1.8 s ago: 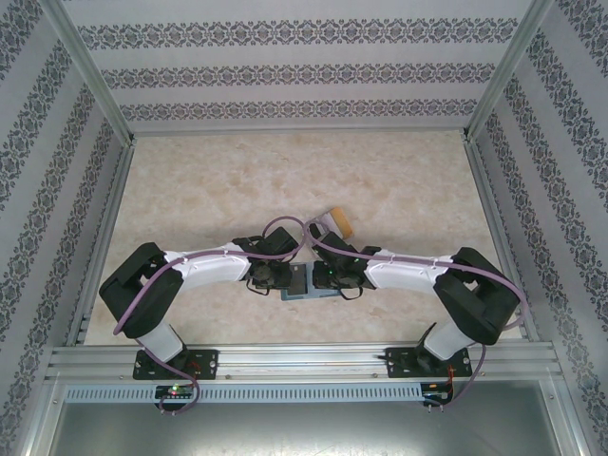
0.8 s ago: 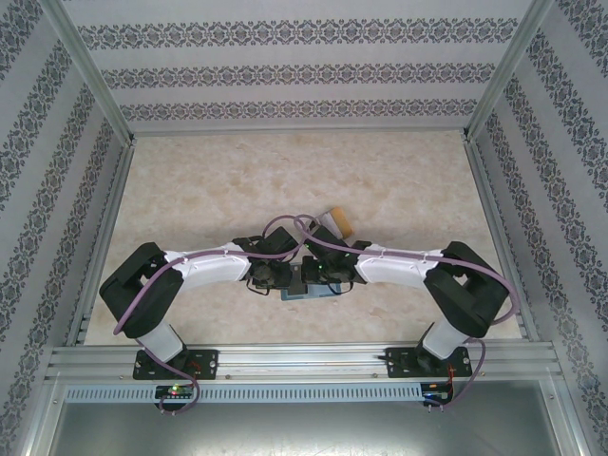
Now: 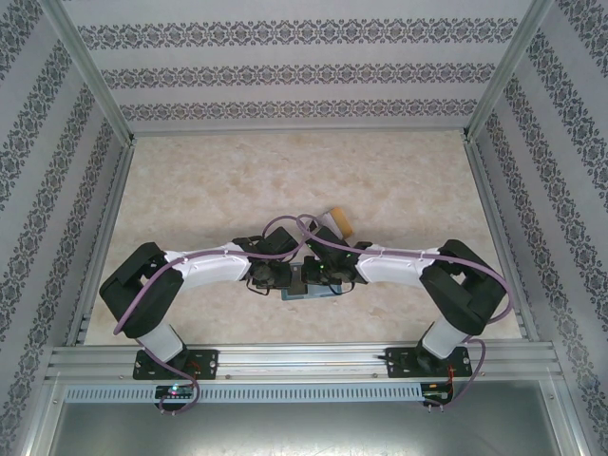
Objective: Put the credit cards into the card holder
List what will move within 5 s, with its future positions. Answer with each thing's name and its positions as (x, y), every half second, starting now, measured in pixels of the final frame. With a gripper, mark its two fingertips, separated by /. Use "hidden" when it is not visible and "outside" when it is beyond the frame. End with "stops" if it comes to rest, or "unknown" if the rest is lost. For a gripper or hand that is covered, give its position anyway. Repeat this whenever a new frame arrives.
orange credit card: (339, 222) (339, 222) (339, 222) (340, 223) (342, 224) (343, 225) (347, 223) (351, 221) (355, 219) stops
clear card tray: (328, 232) (328, 232) (328, 232) (328, 232) (328, 233) (329, 234) (333, 231) (337, 229) (341, 227) stops
robot's left gripper: (278, 283)/(285, 283) (278, 282)/(285, 283) (280, 273)/(288, 274) (274, 258)/(295, 255) (274, 256)/(300, 252) (272, 257)/(297, 252) (272, 257)/(297, 252) (272, 258)/(297, 253) (273, 259)/(298, 254) (281, 250)/(299, 237) (303, 233)/(312, 223)
robot's right gripper: (305, 277)/(307, 277) (324, 277)/(329, 277) (336, 247)/(347, 248) (331, 230)/(343, 228) (332, 228)/(343, 224) (331, 228)/(342, 223) (336, 224)/(344, 221) (340, 221)/(343, 220) (341, 217)/(341, 217) (344, 217)/(344, 217) (330, 228)/(331, 228)

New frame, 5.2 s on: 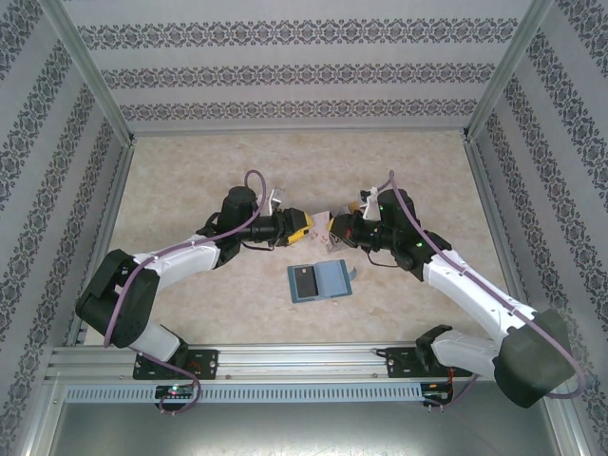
white and pink credit card: (321, 226) (313, 231) (306, 244) (307, 258) (308, 272) (313, 275) (320, 275) (327, 275) stops
robot's left gripper: (308, 230)/(313, 224) (311, 225)/(311, 225) (300, 251)/(300, 251) (306, 263)/(306, 263) (304, 269)/(304, 269) (306, 271)/(307, 271) (309, 271)/(309, 271) (320, 271)/(320, 271) (322, 273)/(327, 272) (309, 273)/(320, 271) (304, 252)/(322, 249)
robot's right gripper: (328, 227)/(328, 228) (327, 229)/(330, 232) (343, 263)/(357, 268) (349, 274)/(358, 275) (348, 276)/(349, 276) (348, 276)/(349, 276) (348, 276)/(349, 276) (348, 276)/(349, 276) (348, 276)/(349, 276) (346, 276)/(353, 277) (361, 244)/(381, 248)

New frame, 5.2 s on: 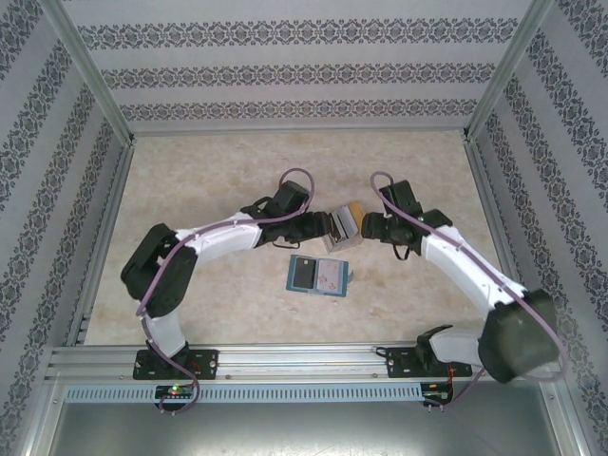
orange credit card: (357, 217) (357, 217) (359, 218) (359, 217) (359, 216) (358, 215) (357, 215) (354, 216) (351, 216) (343, 216) (339, 216)
robot's left gripper: (311, 233)/(328, 228) (317, 231)/(331, 225) (319, 233)/(329, 229) (319, 233)/(329, 229) (320, 233)/(329, 230) (320, 233)/(330, 230) (320, 233)/(330, 229) (315, 236)/(326, 232) (312, 228)/(328, 220) (331, 215)/(338, 206) (334, 215)/(338, 208)
robot's right gripper: (369, 228)/(390, 231) (362, 220)/(383, 220) (358, 220)/(378, 218) (360, 218)/(379, 216) (363, 214)/(377, 213) (365, 212)/(370, 212) (366, 209)/(367, 209) (360, 205)/(361, 205) (361, 215)/(361, 215) (349, 218)/(349, 218) (345, 218)/(346, 218)

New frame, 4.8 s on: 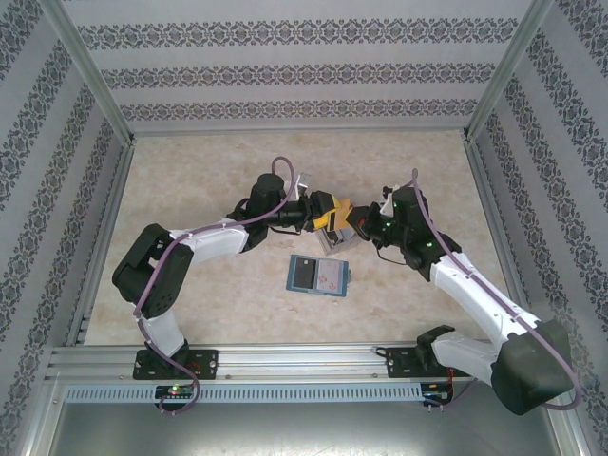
orange credit card: (338, 216) (341, 216) (341, 216) (341, 217) (341, 223) (340, 250) (347, 267) (352, 272) (353, 271) (350, 272) (347, 269)
robot's left gripper: (333, 216)/(340, 206) (336, 210)/(336, 210) (338, 215)/(338, 215) (337, 216)/(337, 215) (337, 214)/(338, 213) (305, 241)/(318, 233) (286, 265)/(304, 262) (286, 271)/(300, 269) stops
robot's right gripper: (345, 217)/(345, 218) (347, 217)/(349, 221) (349, 213)/(352, 219) (347, 213)/(352, 222) (345, 217)/(347, 220) (349, 239)/(349, 239) (349, 270)/(349, 270) (350, 270)/(351, 270) (352, 267)/(352, 267) (350, 268)/(350, 268) (347, 266)/(347, 266)

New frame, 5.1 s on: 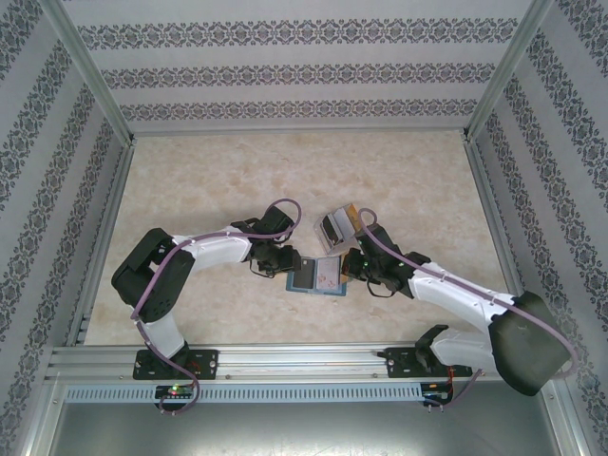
white and pink credit card: (328, 274) (325, 270) (319, 270) (318, 270) (312, 271) (310, 274) stops
orange credit card: (347, 269) (340, 265) (332, 266) (329, 267) (328, 268) (346, 257) (330, 268) (325, 273) (328, 274) (322, 274) (319, 274)
robot's right gripper: (346, 265)/(346, 265) (336, 264)/(336, 264) (330, 263)/(330, 263) (329, 263)/(329, 263) (328, 265)/(328, 265) (346, 256)/(346, 256) (331, 263)/(331, 263) (326, 269)/(326, 269) (328, 270)/(328, 270) (325, 272)/(325, 272) (320, 271)/(320, 271)

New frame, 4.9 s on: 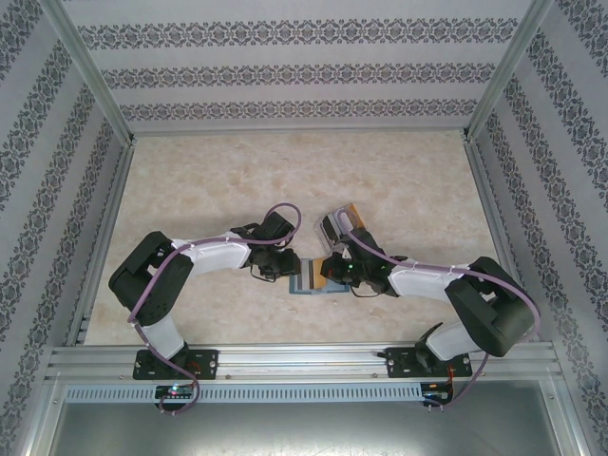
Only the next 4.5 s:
orange credit card: (319, 274) (316, 275) (314, 276) (313, 276) (308, 276) (306, 276) (307, 276) stops
robot's left gripper: (290, 273)/(297, 272) (290, 273)/(297, 272) (290, 273)/(297, 272) (290, 274)/(297, 272) (290, 274)/(297, 272) (289, 273)/(296, 272) (288, 273)/(295, 272) (289, 266)/(298, 264) (306, 250)/(318, 247) (313, 249)/(325, 245)
robot's right gripper: (322, 271)/(322, 271) (317, 271)/(322, 273) (318, 272)/(323, 274) (314, 272)/(319, 273) (315, 275)/(318, 275) (314, 273)/(320, 274) (334, 277)/(340, 278) (357, 226)/(372, 228) (360, 218)/(377, 219) (354, 221)/(372, 220)

